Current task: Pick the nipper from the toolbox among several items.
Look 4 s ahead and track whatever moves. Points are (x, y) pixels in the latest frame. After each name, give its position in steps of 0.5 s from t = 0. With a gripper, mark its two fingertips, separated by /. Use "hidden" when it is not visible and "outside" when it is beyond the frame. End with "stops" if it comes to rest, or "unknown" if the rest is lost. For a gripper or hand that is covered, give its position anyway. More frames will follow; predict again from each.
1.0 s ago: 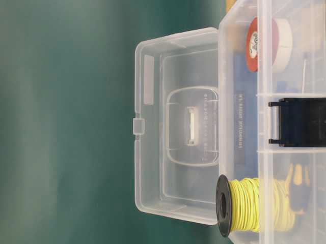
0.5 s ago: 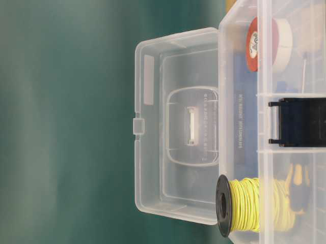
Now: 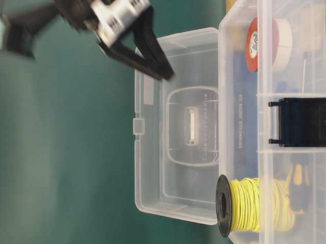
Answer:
blue-handled nipper: (286, 119) (286, 119) (270, 120) (254, 121) (237, 122) hidden hidden hidden hidden
black robot gripper: (161, 79)/(171, 78) (257, 119)/(262, 116) (247, 121)/(253, 116) (235, 122)/(242, 115) (224, 124)/(232, 114) outside outside (150, 47)/(162, 24) outside

